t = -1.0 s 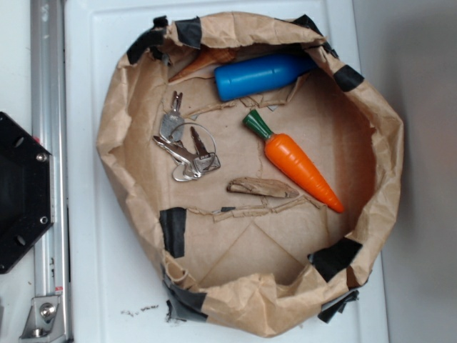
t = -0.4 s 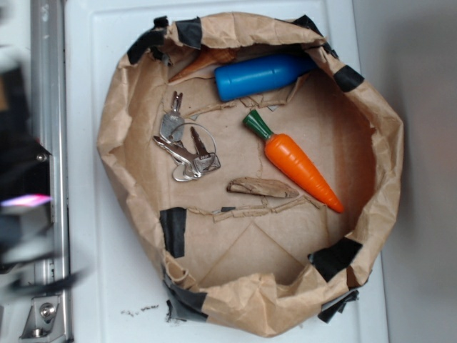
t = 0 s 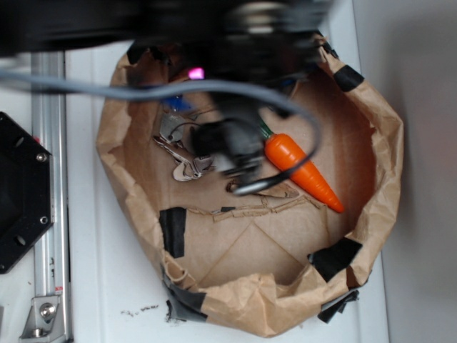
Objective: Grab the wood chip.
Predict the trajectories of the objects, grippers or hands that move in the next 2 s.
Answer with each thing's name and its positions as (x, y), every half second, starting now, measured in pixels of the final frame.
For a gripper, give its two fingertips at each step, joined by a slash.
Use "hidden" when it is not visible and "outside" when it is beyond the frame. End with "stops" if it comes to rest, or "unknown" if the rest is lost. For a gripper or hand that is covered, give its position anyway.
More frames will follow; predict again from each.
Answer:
black robot gripper: (200, 100)/(263, 75) (205, 126)/(269, 102) (211, 151)/(276, 129) (221, 177)/(288, 167) (230, 180)/(297, 176)

